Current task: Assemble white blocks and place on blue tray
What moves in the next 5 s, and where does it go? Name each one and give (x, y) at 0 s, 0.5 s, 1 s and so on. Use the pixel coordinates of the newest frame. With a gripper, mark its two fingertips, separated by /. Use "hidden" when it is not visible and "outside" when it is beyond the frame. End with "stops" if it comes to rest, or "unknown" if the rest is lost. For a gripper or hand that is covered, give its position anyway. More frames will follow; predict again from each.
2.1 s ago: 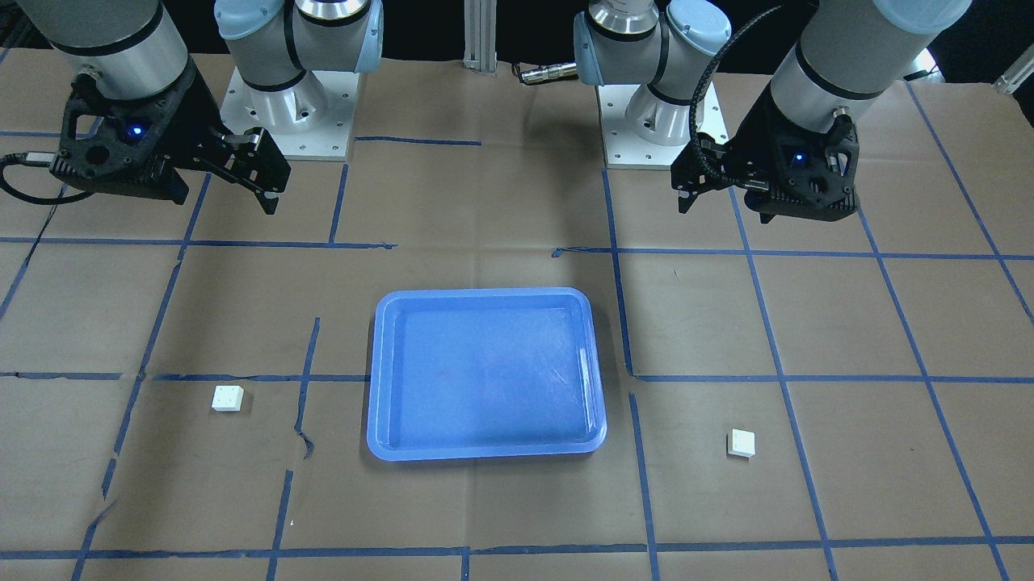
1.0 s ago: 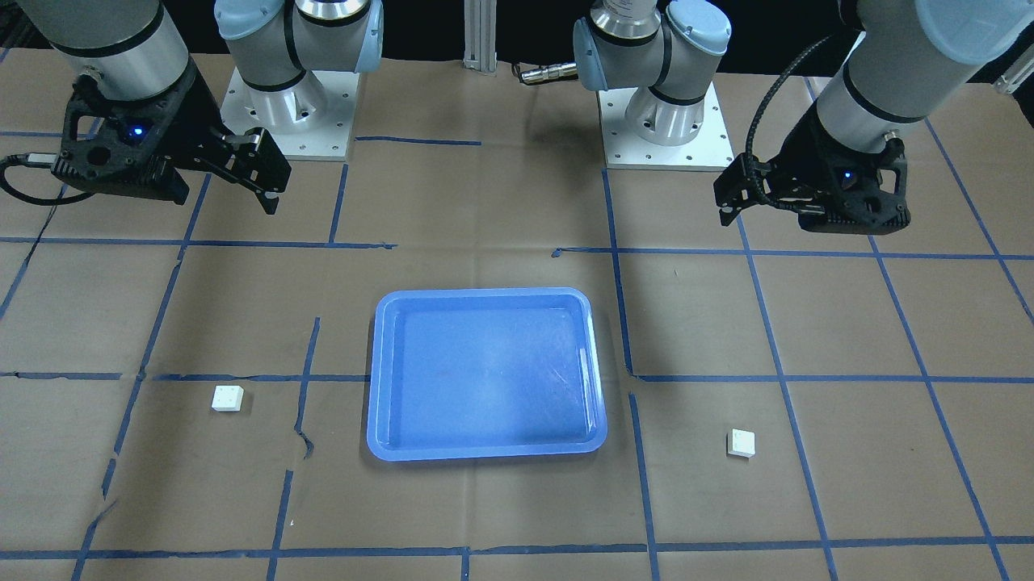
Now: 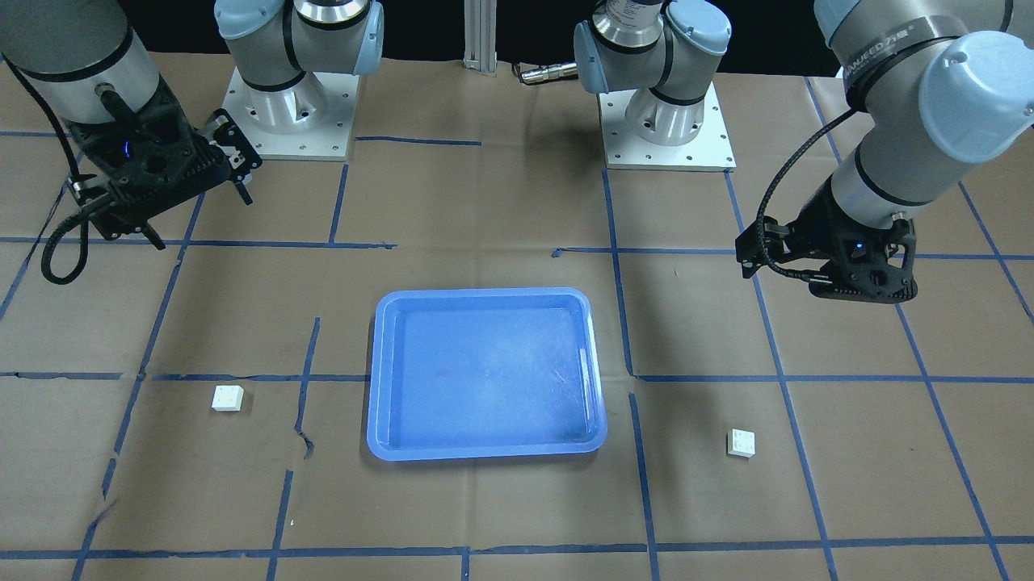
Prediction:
white block: (740, 442) (740, 442) (740, 442) (740, 443) (741, 443) (703, 430) (629, 404) (556, 378) (511, 363) (507, 363) hidden
robot's left gripper: (816, 277)/(745, 271) (829, 318)/(759, 315) (799, 383)/(736, 378) (781, 439)/(722, 433) (766, 446)/(719, 439) (751, 443)/(728, 438) (679, 419)/(655, 415) (563, 379)/(541, 371) (522, 368)/(510, 349) (504, 375)/(502, 354) (494, 365)/(493, 345)
robot's right gripper: (241, 204)/(162, 245) (175, 230)/(110, 290) (133, 256)/(92, 327) (125, 287)/(100, 359) (139, 310)/(119, 380) (176, 345)/(155, 411) (198, 358)/(180, 420) (213, 362)/(201, 422) (227, 362)/(216, 419) stops

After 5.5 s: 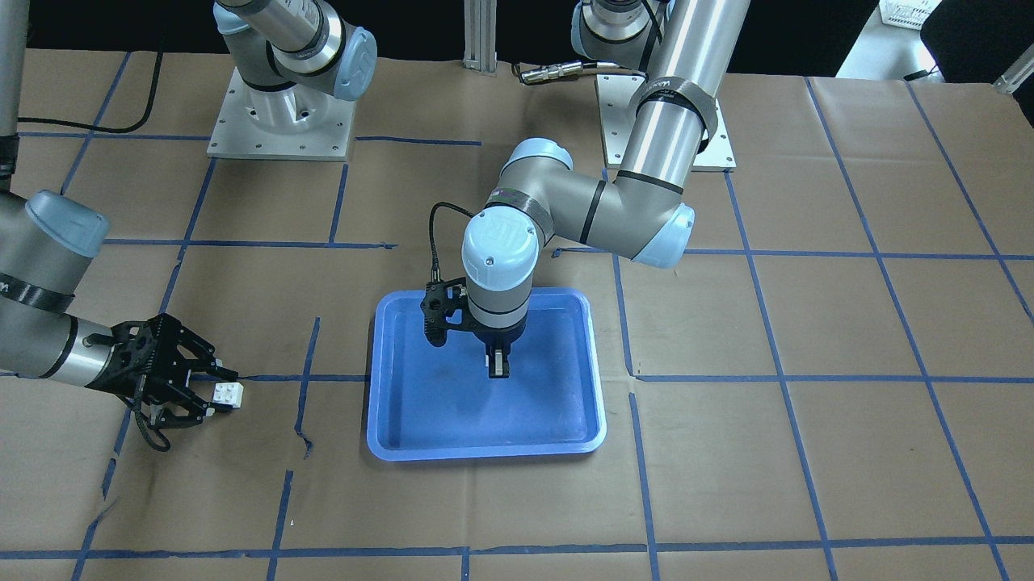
white block: (228, 394) (226, 392) (220, 392) (243, 383) (268, 373) (312, 367) (374, 367) (413, 365) (447, 364) (459, 362) (464, 360)
robot's left gripper: (497, 365)/(496, 345) (496, 371)/(495, 341) (497, 378)/(493, 325) (506, 341)/(500, 286) (524, 280)/(516, 223) (550, 233)/(534, 176) (584, 205)/(546, 155) (625, 184)/(561, 151) (635, 165)/(559, 152) (647, 160)/(570, 154) (656, 162)/(578, 156)
robot's right gripper: (234, 375)/(228, 411) (231, 383)/(227, 406) (222, 384)/(217, 407) (214, 378)/(206, 402) (254, 367)/(248, 391) (311, 360)/(308, 383) (376, 360)/(371, 382) (430, 351)/(426, 372) (456, 354)/(453, 375) (460, 356)/(457, 377) (469, 352)/(466, 372)

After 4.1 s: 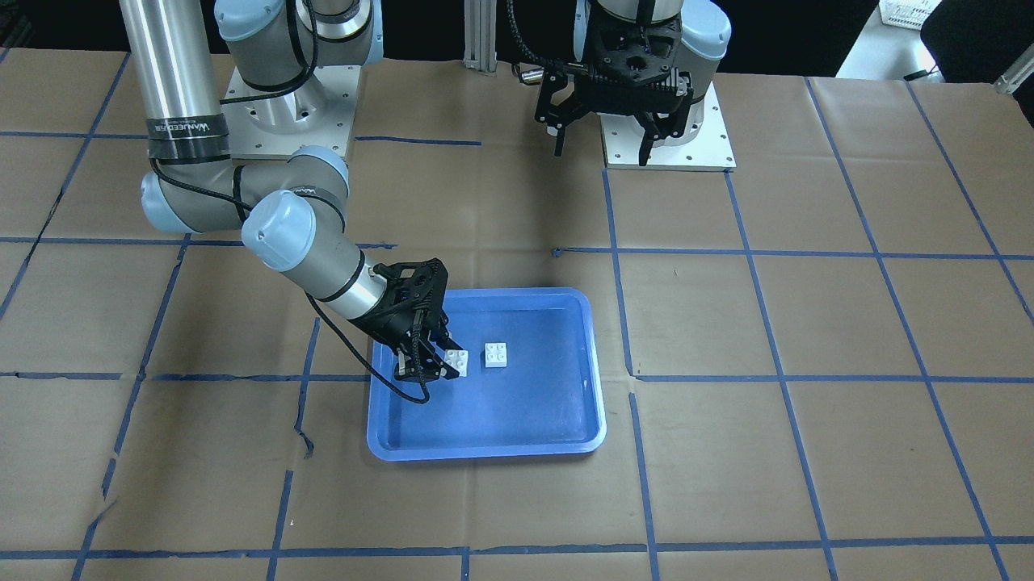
white block: (456, 363) (460, 362) (465, 360) (468, 357) (470, 354) stops
robot's left gripper: (636, 163)/(560, 153) (651, 161)/(574, 155) (656, 162)/(579, 156) (657, 163)/(580, 156) (659, 164)/(582, 157) (665, 167)/(588, 160) (667, 167)/(589, 160) (671, 167)/(592, 161) (708, 173)/(630, 169) (730, 172)/(651, 168) (731, 171)/(653, 168)
robot's right gripper: (458, 355)/(454, 376) (462, 356)/(459, 376) (470, 350)/(467, 370) (471, 346)/(469, 366) stops

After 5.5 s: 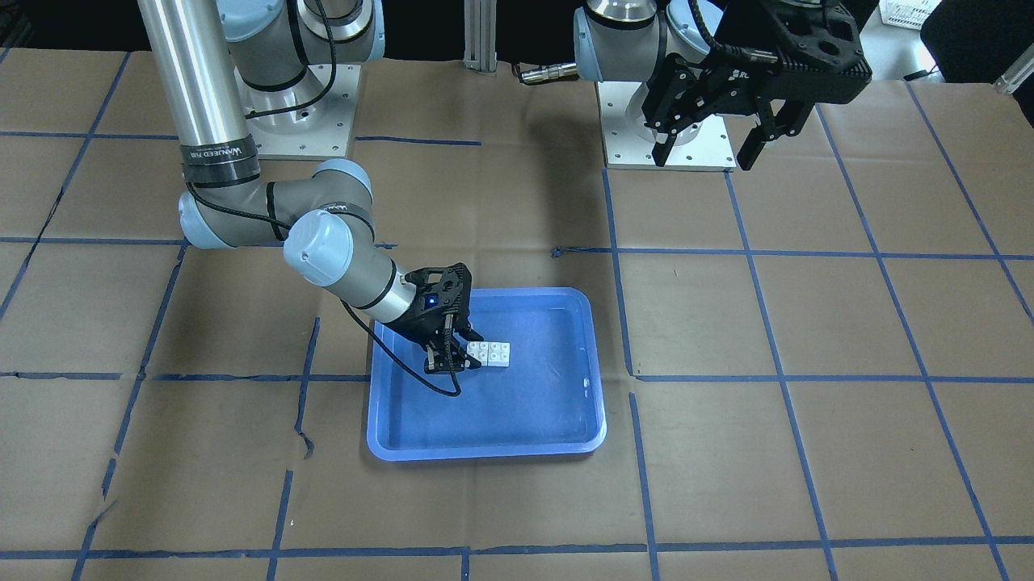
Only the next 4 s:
robot's right gripper: (479, 343)/(477, 366) (477, 332)/(472, 376) (462, 329)/(452, 380) (407, 308)/(386, 367) (334, 281)/(280, 334) (279, 258)/(200, 278) (275, 236)/(193, 235) (290, 225)/(207, 221) (281, 226)/(197, 219)

